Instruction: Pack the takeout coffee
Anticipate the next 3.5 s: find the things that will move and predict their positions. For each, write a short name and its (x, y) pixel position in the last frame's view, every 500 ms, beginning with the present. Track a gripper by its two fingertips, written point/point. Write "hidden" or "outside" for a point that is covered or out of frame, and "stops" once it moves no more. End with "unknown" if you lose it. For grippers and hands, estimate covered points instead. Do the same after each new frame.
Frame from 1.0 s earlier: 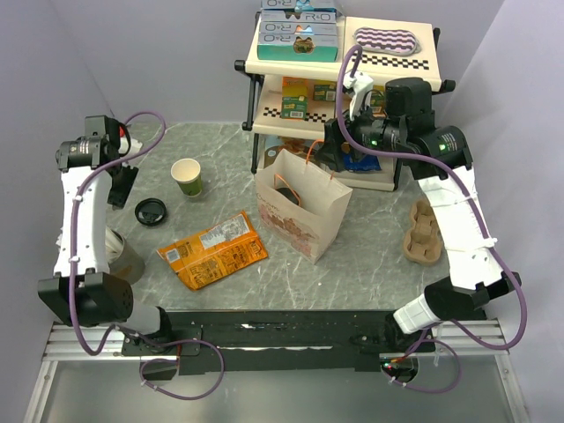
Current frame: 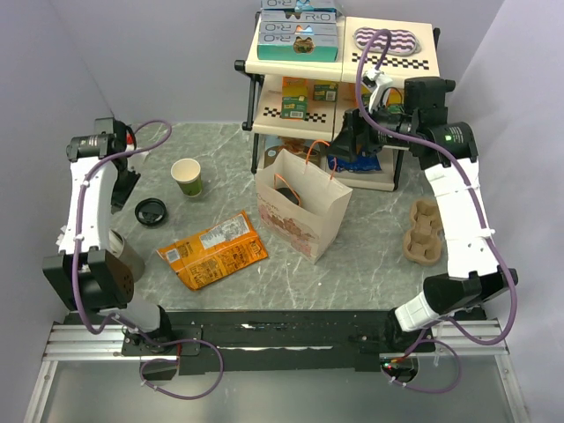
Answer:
white wrapped straw: hidden hidden hidden (107, 138) (162, 143) (260, 150) hidden hidden
robot's left gripper: (102, 206)/(114, 211) (107, 210)/(109, 211) (96, 188)/(96, 188) (63, 133)/(63, 133) (136, 103)/(136, 103) (235, 108)/(235, 108) (278, 146)/(278, 146) (293, 130)/(302, 166)
robot's right gripper: (327, 150)/(346, 141) (326, 150)/(346, 141) (329, 147)/(350, 137) (326, 139)/(346, 127) (332, 135)/(354, 125) (347, 134)/(372, 127) (352, 135)/(377, 128) (354, 135)/(380, 128)

